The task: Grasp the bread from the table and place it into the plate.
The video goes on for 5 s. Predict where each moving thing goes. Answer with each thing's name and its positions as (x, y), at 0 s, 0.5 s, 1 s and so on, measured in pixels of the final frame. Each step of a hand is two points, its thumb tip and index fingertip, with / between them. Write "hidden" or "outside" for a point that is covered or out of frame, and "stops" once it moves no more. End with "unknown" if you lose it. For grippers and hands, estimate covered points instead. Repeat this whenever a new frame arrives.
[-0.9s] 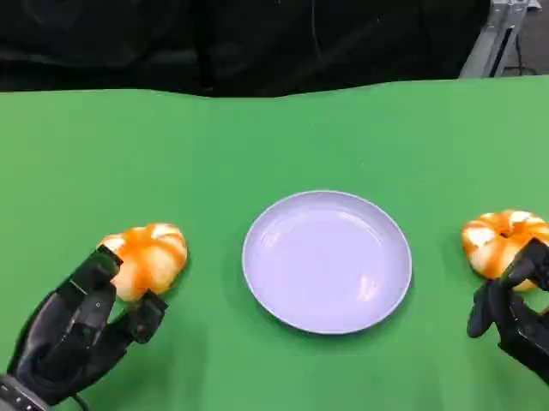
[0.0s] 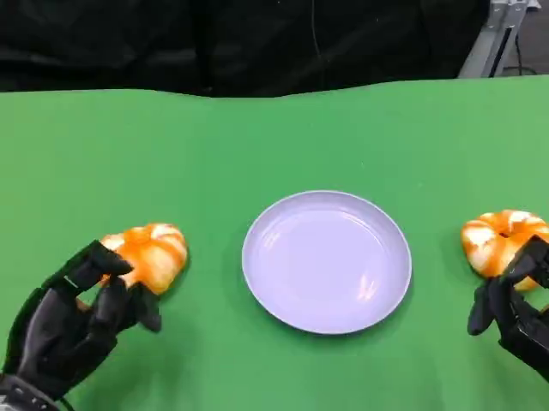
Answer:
round orange-striped bread: (142, 260) (142, 260) (142, 260) (142, 260) (142, 260) (142, 261) (148, 253) (159, 238) (187, 214) (263, 197) (326, 203)
left robot hand: (155, 328)/(129, 269) (146, 311)/(145, 233) (137, 295)/(161, 198) (142, 299)/(164, 225) (140, 290)/(158, 228) (141, 289)/(158, 231) (149, 281)/(162, 228) (160, 267)/(168, 220) (189, 246)/(194, 200) (258, 232)/(268, 184) (311, 235)/(332, 192)
right robot hand: (474, 331)/(505, 281) (473, 330)/(504, 281) (471, 330)/(502, 281) (467, 330)/(497, 282) (469, 330)/(499, 281) (469, 330)/(499, 281) (469, 329)/(499, 281) (469, 329)/(499, 280) (469, 328)/(499, 280) (467, 328)/(496, 281) (463, 328)/(492, 281)

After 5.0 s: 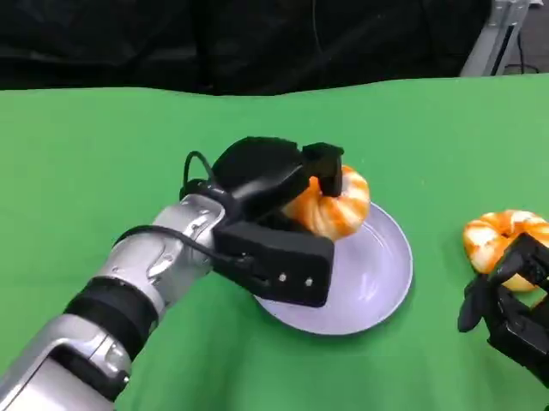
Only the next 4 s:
round orange-striped bread: (326, 203) (333, 229) (329, 229) (340, 240) (347, 246) stops
left robot hand: (311, 235)/(332, 192) (312, 254)/(345, 218) (307, 254)/(335, 223) (317, 255)/(345, 200) (323, 253)/(353, 177) (319, 247)/(350, 174) (330, 235)/(357, 176) (247, 288)/(250, 233) (165, 341)/(143, 290)

